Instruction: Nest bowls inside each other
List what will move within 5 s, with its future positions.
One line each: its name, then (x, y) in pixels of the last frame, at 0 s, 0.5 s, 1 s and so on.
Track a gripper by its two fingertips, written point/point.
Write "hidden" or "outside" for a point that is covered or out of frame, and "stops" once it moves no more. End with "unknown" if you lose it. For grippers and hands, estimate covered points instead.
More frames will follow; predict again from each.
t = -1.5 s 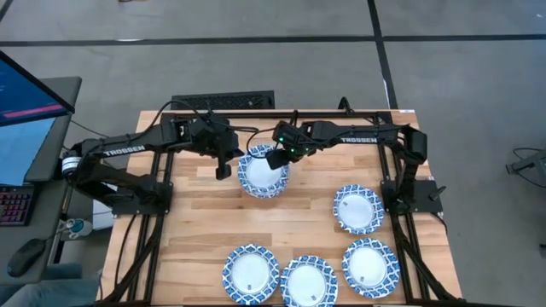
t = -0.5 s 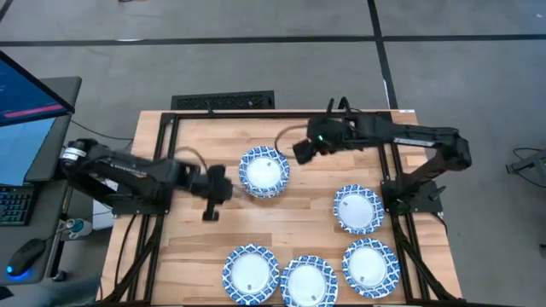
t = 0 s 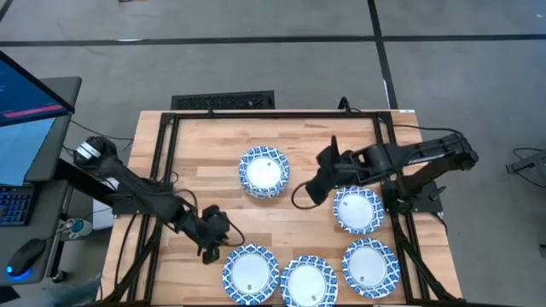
blue patterned paper bowl: (250, 274) (250, 272) (249, 271) (253, 230) (258, 187) (262, 168) (263, 171) stops
robot's left gripper: (228, 239)/(228, 244) (234, 244)/(236, 259) (237, 250)/(237, 256) (241, 215)/(241, 215) (246, 150)/(246, 150) (250, 157)/(250, 157) (252, 154)/(253, 157) (246, 152)/(249, 159) (255, 136)/(256, 146) (259, 150)/(260, 162) (262, 155)/(263, 166)
robot's right gripper: (311, 181)/(322, 172) (317, 188)/(328, 177) (321, 188)/(332, 177) (323, 187)/(335, 176) (316, 173)/(330, 165) (315, 168)/(329, 161) (327, 168)/(341, 161) (336, 174)/(349, 165) (347, 187)/(360, 179) (341, 216)/(356, 211) (339, 236)/(352, 228)

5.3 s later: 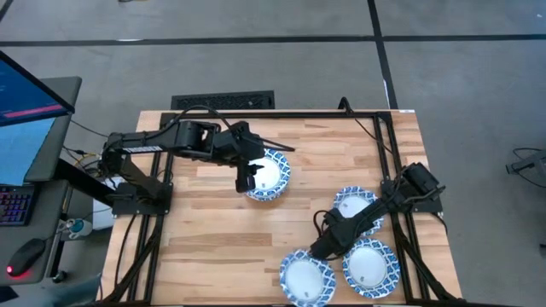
blue patterned paper bowl: (357, 211) (363, 206) (313, 193) (273, 182) (270, 177) (268, 173) stops
blue patterned paper bowl: (307, 278) (310, 249) (308, 249) (307, 250) (307, 250) (307, 250) (307, 250) (307, 250) (308, 251) (313, 253) (315, 254)
robot's left gripper: (261, 155)/(263, 167) (261, 156)/(263, 167) (262, 155)/(264, 166) (252, 164)/(253, 176) (251, 165)/(251, 177) (252, 158)/(252, 169) (256, 168)/(256, 180) (275, 222)/(277, 230) (279, 234)/(283, 240) (290, 236)/(294, 242) (293, 233)/(298, 238)
robot's right gripper: (341, 234)/(353, 226) (348, 219)/(349, 219) (308, 205)/(308, 204) (280, 198)/(280, 197) (276, 189)/(275, 187) (281, 189)/(279, 182) (298, 195)/(299, 177) (329, 201)/(340, 189) (335, 204)/(347, 192) stops

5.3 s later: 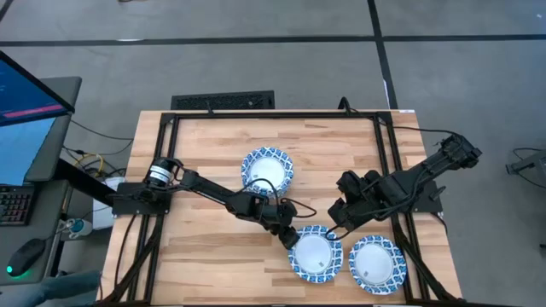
blue patterned paper bowl: (315, 254) (310, 250) (314, 250) (317, 250) (300, 257) (292, 260) (284, 262) (279, 266) (273, 220) (268, 187) (266, 177)
robot's left gripper: (293, 233)/(297, 239) (283, 234)/(288, 241) (291, 231)/(295, 238) (286, 235)/(290, 243) (280, 235)/(283, 243) (262, 233)/(264, 242) (266, 242)/(268, 251) (272, 245)/(273, 246) (267, 207)/(267, 207) (257, 140)/(257, 140) (257, 162)/(257, 162)
robot's right gripper: (336, 202)/(349, 190) (344, 219)/(356, 208) (343, 243)/(348, 239) (350, 240)/(351, 240) (325, 245)/(325, 245) (320, 234)/(326, 230) (314, 215)/(327, 208) (320, 201)/(332, 194) (319, 198)/(331, 191) (318, 216)/(331, 211) (356, 207)/(370, 200)

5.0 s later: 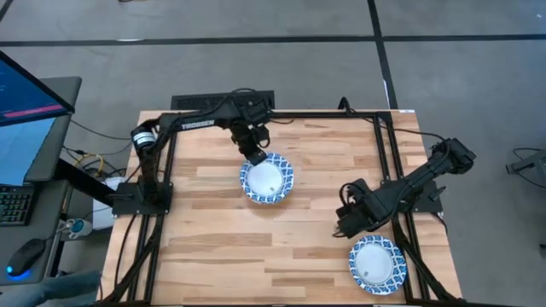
blue patterned paper bowl: (377, 264) (377, 264) (377, 264) (377, 264) (377, 264) (377, 264) (375, 273) (374, 270) (379, 264) (318, 223) (278, 192)
robot's left gripper: (257, 162)/(257, 162) (263, 153)/(265, 155) (255, 159)/(259, 166) (256, 148)/(259, 158) (275, 142)/(276, 152) (255, 164)/(255, 178) (257, 192)/(255, 205) (259, 187)/(259, 200) (259, 185)/(258, 198) (252, 181)/(251, 194) (234, 165)/(234, 179)
robot's right gripper: (356, 207)/(370, 200) (363, 222)/(377, 215) (368, 222)/(383, 214) (373, 226)/(385, 216) (382, 230)/(389, 216) (383, 240)/(385, 225) (364, 251)/(367, 237) (374, 250)/(377, 235) (372, 244)/(373, 242) (331, 206)/(332, 206) (290, 167)/(291, 167)

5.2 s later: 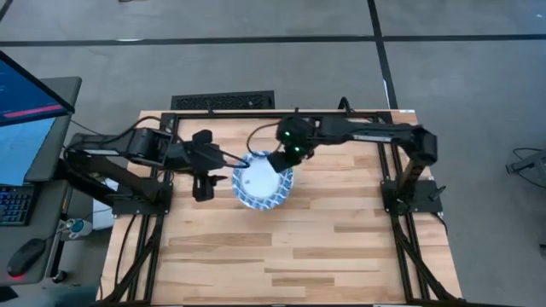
robot's left gripper: (227, 163)/(228, 177) (221, 167)/(222, 180) (223, 166)/(224, 180) (223, 167)/(224, 180) (223, 167)/(224, 180) (220, 159)/(222, 172) (134, 103)/(128, 122) (145, 132)/(141, 145) (206, 157)/(208, 168) (212, 167)/(215, 178) (213, 167)/(215, 179)
robot's right gripper: (278, 169)/(278, 169) (281, 159)/(282, 159) (283, 163)/(283, 163) (282, 164)/(287, 162) (291, 167)/(301, 161) (282, 147)/(289, 142) (430, 150)/(407, 127) (380, 199)/(367, 179) (337, 193)/(332, 176) (334, 210)/(329, 198) (336, 212)/(331, 200)

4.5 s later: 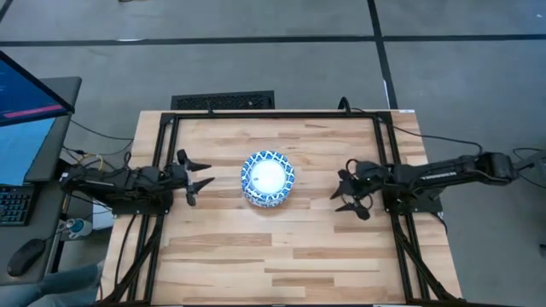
robot's right gripper: (334, 210)/(329, 198) (336, 212)/(331, 200) (336, 212)/(331, 200) (336, 212)/(331, 200) (330, 201)/(329, 188) (343, 191)/(334, 175) (363, 170)/(354, 156) (378, 157)/(372, 143) (398, 174)/(387, 158) (367, 202)/(358, 186) (345, 203)/(340, 188)

